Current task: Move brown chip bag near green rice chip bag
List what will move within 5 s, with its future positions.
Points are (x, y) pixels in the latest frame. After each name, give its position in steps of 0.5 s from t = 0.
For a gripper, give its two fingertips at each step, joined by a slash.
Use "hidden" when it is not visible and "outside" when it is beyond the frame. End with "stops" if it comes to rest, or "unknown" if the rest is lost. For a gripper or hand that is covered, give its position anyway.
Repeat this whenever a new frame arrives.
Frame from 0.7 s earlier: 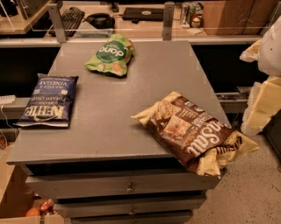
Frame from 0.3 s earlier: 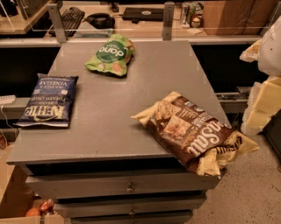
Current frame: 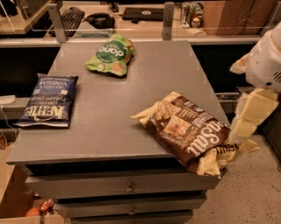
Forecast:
robot gripper: (233, 141)/(231, 70) (212, 156)/(214, 89) (198, 155)/(200, 106) (191, 136)/(192, 114) (193, 111)/(193, 103) (195, 99)/(194, 95) (192, 100)/(191, 96) (187, 104)/(188, 96) (184, 120)/(193, 86) (182, 136)/(199, 79) (178, 143)/(197, 89)

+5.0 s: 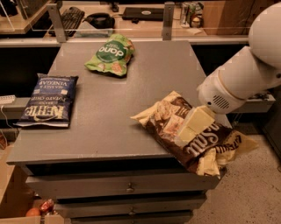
brown chip bag: (192, 134) (193, 131) (193, 125) (194, 120) (201, 98) (207, 78) (205, 76) (179, 59) (162, 49) (152, 46) (145, 48)
robot gripper: (178, 143)/(197, 89) (177, 134)/(190, 102) (178, 119)/(184, 106) (180, 108)/(184, 100) (187, 84)/(190, 78) (193, 63)/(196, 58) (191, 61)/(195, 56) (170, 45)/(173, 40) (155, 35)/(158, 31) (145, 31)/(148, 28) (137, 34)/(141, 30)

